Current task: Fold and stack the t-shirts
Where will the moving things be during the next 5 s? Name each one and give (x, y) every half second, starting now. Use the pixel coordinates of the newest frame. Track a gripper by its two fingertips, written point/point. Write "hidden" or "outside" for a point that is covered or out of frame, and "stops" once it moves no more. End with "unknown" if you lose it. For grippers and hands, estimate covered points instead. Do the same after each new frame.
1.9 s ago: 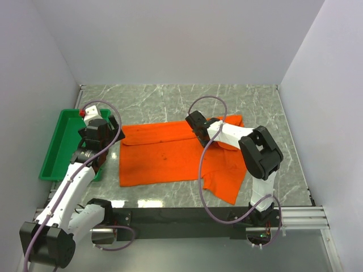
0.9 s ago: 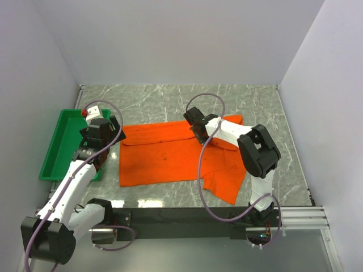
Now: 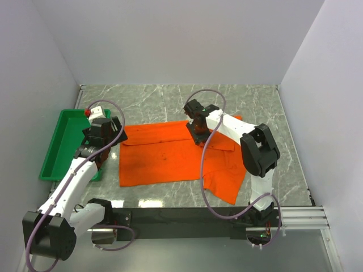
robot's left gripper: (103, 140)/(122, 132) (114, 136)/(131, 129) (124, 134)/(138, 128) (126, 135)/(137, 129) (126, 133)/(140, 126) (125, 128)/(139, 121) (128, 130)/(140, 123) (126, 126)/(141, 118) (113, 158)/(130, 148) (113, 177)/(126, 166) (118, 172)/(123, 168)
robot's right gripper: (199, 144)/(203, 142) (238, 114)/(246, 120) (235, 119)/(239, 125) (241, 124)/(241, 124) (242, 118)/(245, 122) (231, 110)/(233, 113) (237, 113)/(238, 117) (244, 107)/(247, 112) (240, 135)/(247, 141) (243, 152)/(251, 158) (243, 157)/(249, 162)

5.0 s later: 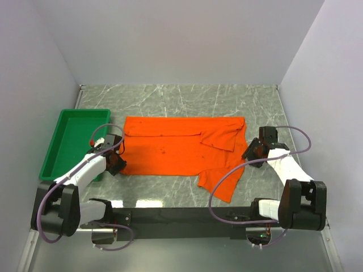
orange t-shirt: (186, 150) (186, 150) (186, 150) (186, 149) (187, 146) (187, 141) (187, 139) stops
robot's left gripper: (119, 171)/(122, 168) (121, 169)/(121, 169) (121, 169)/(121, 169) (119, 167)/(119, 167) (120, 157)/(120, 157) (121, 150)/(121, 150) (121, 147)/(121, 147) (122, 142)/(122, 142) (121, 141)/(121, 141) (122, 144)/(122, 144) (110, 136)/(124, 124)
robot's right gripper: (243, 158)/(249, 163) (241, 165)/(247, 170) (240, 169)/(244, 172) (243, 168)/(243, 168) (244, 154)/(244, 154) (245, 143)/(245, 143) (243, 140)/(243, 140) (243, 139)/(243, 139) (242, 138)/(242, 138) (241, 137)/(241, 137) (242, 130)/(248, 135)

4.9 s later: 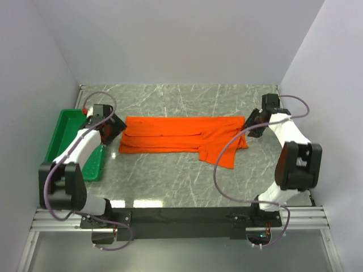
robot's left gripper: (112, 141)/(124, 129) (106, 138)/(122, 127) (107, 147)/(124, 138) (106, 146)/(123, 137) (106, 146)/(123, 137) (106, 146)/(123, 137) (110, 148)/(124, 140) (120, 152)/(130, 146) (117, 148)/(127, 141) stops
robot's right gripper: (242, 130)/(248, 135) (229, 159)/(237, 164) (226, 164)/(233, 167) (227, 145)/(227, 145) (221, 122)/(221, 122) (219, 114)/(219, 114) (216, 114)/(222, 117) (173, 132)/(181, 125) (171, 143)/(177, 134) (171, 145)/(177, 135) (172, 130)/(178, 122)

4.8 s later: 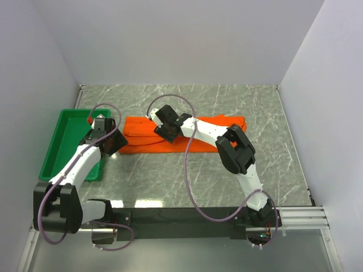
robot's left gripper: (117, 150)/(126, 143) (119, 149)/(128, 143) (129, 138)/(131, 137) (136, 143)/(138, 142) (131, 129)/(134, 127) (126, 143)/(130, 138) (126, 150)/(130, 146) (125, 150)/(128, 147) (125, 155)/(129, 150) (122, 150)/(128, 144) (124, 159)/(127, 155)
robot's right gripper: (170, 138)/(176, 129) (176, 122)/(184, 116) (218, 116)/(225, 118) (225, 121)/(233, 124) (237, 131)/(243, 136) (245, 138)/(251, 147) (241, 143)/(245, 151) (250, 147)/(250, 147) (255, 145)/(258, 150) (245, 133)/(248, 138) (244, 146)/(246, 150)

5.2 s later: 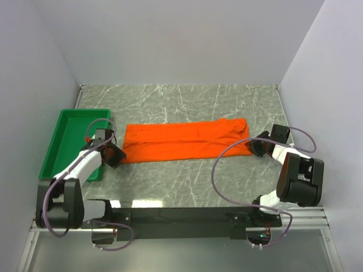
orange t-shirt: (186, 141) (186, 141) (187, 140) (185, 147) (185, 147) (185, 147) (184, 147) (182, 145) (175, 138) (171, 137) (171, 137)
robot's left gripper: (121, 163)/(125, 158) (130, 150)/(133, 146) (130, 149)/(132, 146) (126, 170)/(131, 162) (126, 158)/(129, 154) (122, 158)/(125, 154) (105, 137)/(120, 127) (100, 140)/(116, 131) (98, 140)/(115, 132) (97, 141)/(114, 132) (92, 139)/(109, 130)
robot's right gripper: (246, 144)/(248, 148) (228, 130)/(231, 133) (238, 135)/(240, 139) (233, 128)/(239, 133) (227, 137)/(233, 141) (228, 139)/(234, 143) (224, 138)/(230, 143) (219, 129)/(226, 133) (207, 113)/(214, 116) (195, 104)/(202, 107) (153, 143)/(159, 141)

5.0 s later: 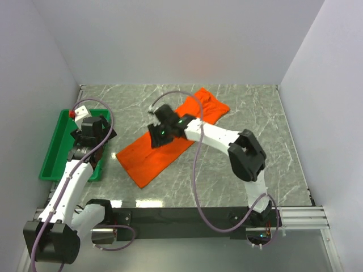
orange t-shirt: (171, 137) (171, 137) (174, 139) (182, 148) (184, 151) (183, 151) (182, 150) (181, 144) stops
robot's left gripper: (92, 139)/(108, 129) (89, 139)/(105, 128) (87, 139)/(104, 129) (87, 140)/(103, 129) (109, 139)/(125, 131) (133, 155)/(147, 147) (134, 158)/(148, 150) (136, 161)/(149, 152) (140, 177)/(153, 171) (145, 187)/(156, 184) (146, 190)/(155, 188)
robot's right gripper: (153, 147)/(158, 144) (146, 172)/(150, 167) (157, 180)/(159, 173) (191, 196)/(194, 190) (199, 140)/(205, 139) (200, 123)/(206, 125) (193, 117)/(198, 119) (182, 110)/(187, 112) (198, 112)/(206, 114) (197, 175)/(206, 176) (192, 182)/(201, 184)

